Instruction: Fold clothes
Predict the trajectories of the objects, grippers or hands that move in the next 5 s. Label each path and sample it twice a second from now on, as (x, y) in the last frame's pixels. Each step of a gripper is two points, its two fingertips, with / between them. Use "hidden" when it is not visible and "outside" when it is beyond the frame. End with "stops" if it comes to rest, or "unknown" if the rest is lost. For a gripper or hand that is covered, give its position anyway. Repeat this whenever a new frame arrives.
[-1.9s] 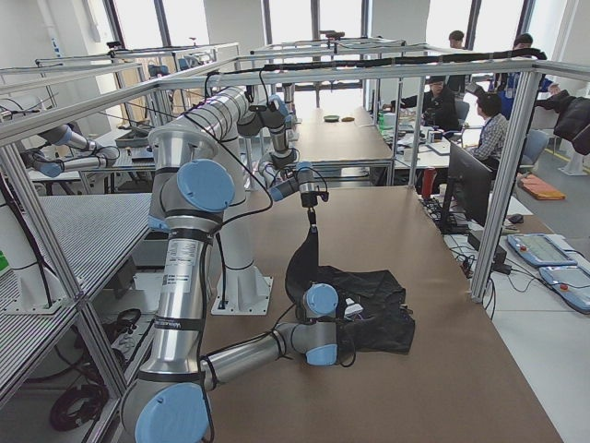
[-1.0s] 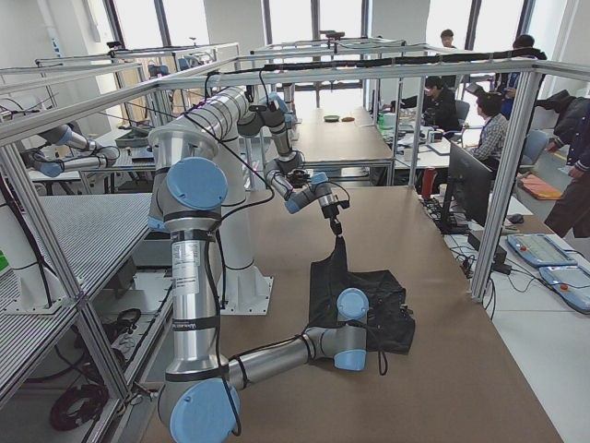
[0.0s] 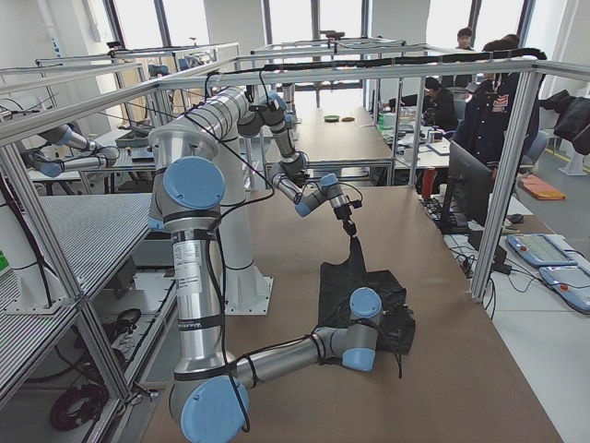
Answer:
left gripper: (374, 333)/(376, 334) (384, 336)/(386, 337) (397, 338)/(399, 338) (402, 335)/(405, 337) (406, 331)/(410, 334) (406, 330)/(412, 333) (399, 331)/(406, 334) (385, 333)/(392, 336) (367, 344)/(375, 347) (349, 355)/(357, 358) (339, 361)/(345, 364)
right gripper: (352, 237)/(355, 236) (360, 242)/(363, 241) (368, 244)/(371, 242) (373, 247)/(376, 245) (377, 249)/(380, 247) (382, 247)/(389, 246) (385, 243)/(394, 242) stops

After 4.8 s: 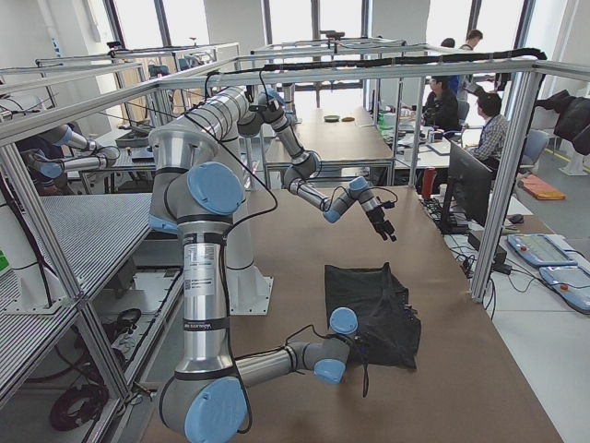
black T-shirt: (371, 317) (371, 317) (371, 317) (364, 315) (356, 314) (340, 314) (326, 316) stops
left gripper: (339, 361)/(347, 364) (338, 362)/(343, 364) (337, 363)/(340, 364) (327, 354)/(329, 355) (315, 342)/(318, 343) (296, 329)/(298, 330) (283, 321)/(288, 323) (294, 318)/(302, 320) (311, 314)/(318, 316) (315, 314)/(322, 316) (319, 315)/(326, 316)
right gripper: (385, 240)/(395, 241) (386, 240)/(395, 241) (386, 240)/(395, 241) (386, 239)/(395, 241) (386, 239)/(395, 240) (386, 238)/(395, 240) (385, 239)/(395, 240) (372, 242)/(381, 242) (352, 246)/(360, 247) (343, 253)/(351, 252) (335, 260)/(341, 258)

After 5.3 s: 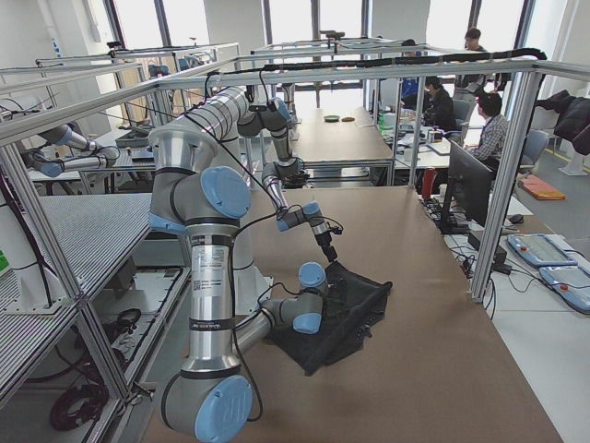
black T-shirt: (326, 316) (326, 316) (326, 316) (331, 312) (340, 307) (354, 303) (363, 301) (367, 302) (371, 303) stops
left gripper: (321, 315)/(328, 317) (321, 315)/(328, 317) (321, 315)/(328, 317) (321, 315)/(328, 317) (321, 315)/(328, 317) (321, 315)/(328, 317) (326, 313)/(333, 314) (337, 308)/(343, 308) (348, 304)/(353, 302) (358, 304)/(364, 301) (370, 309)/(375, 305)
right gripper: (330, 263)/(336, 260) (331, 263)/(336, 261) (332, 264)/(336, 262) (337, 258)/(340, 256) (351, 255)/(354, 253) (376, 257)/(379, 255) (393, 256)/(396, 254) (402, 253)/(405, 252) (411, 251)/(415, 249) (415, 248)/(419, 246) (411, 245)/(414, 243)

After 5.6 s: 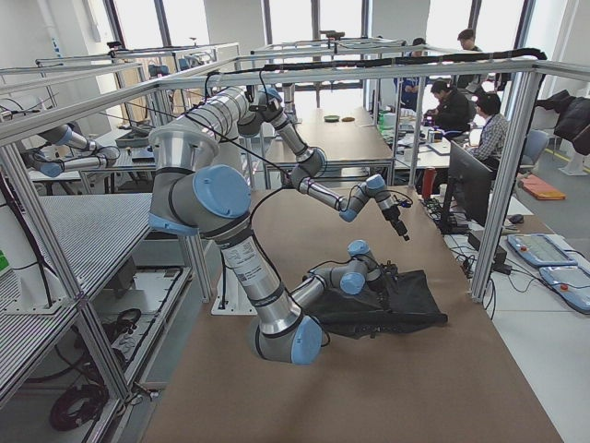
left gripper: (383, 315)/(389, 310) (383, 319)/(389, 314) (385, 323)/(390, 318) (387, 325)/(391, 321) (389, 328)/(392, 325) (392, 328)/(394, 325) (394, 327)/(397, 324) (392, 325)/(396, 322) (385, 326)/(389, 323) (384, 334)/(387, 331) (385, 339)/(388, 336)

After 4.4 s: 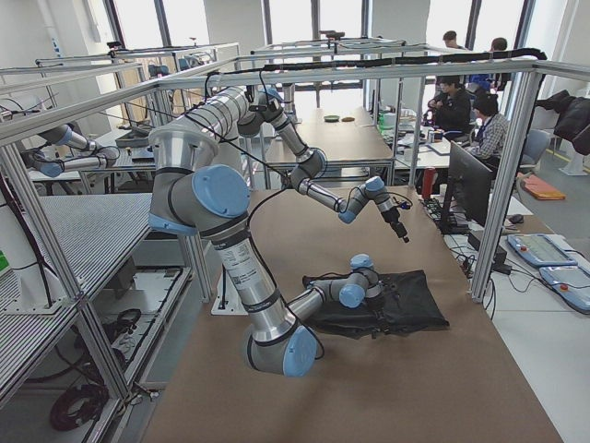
left gripper: (383, 333)/(387, 330) (385, 338)/(388, 335) (386, 342)/(389, 340) (389, 342)/(393, 340) (393, 338)/(397, 336) (397, 349)/(401, 347) (397, 354)/(401, 352) (387, 340)/(392, 338) (378, 325)/(383, 323) (369, 319)/(375, 316) (363, 325)/(369, 323)

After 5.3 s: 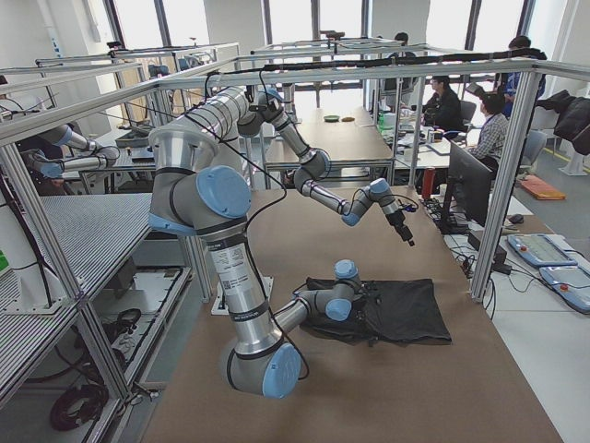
left gripper: (360, 329)/(366, 326) (358, 334)/(364, 331) (352, 325)/(358, 323) (347, 322)/(353, 319) (343, 327)/(349, 324) (339, 331)/(345, 329) (335, 334)/(340, 331) (328, 331)/(333, 329) (320, 331)/(326, 329) (310, 336)/(316, 334) (302, 340)/(308, 338)

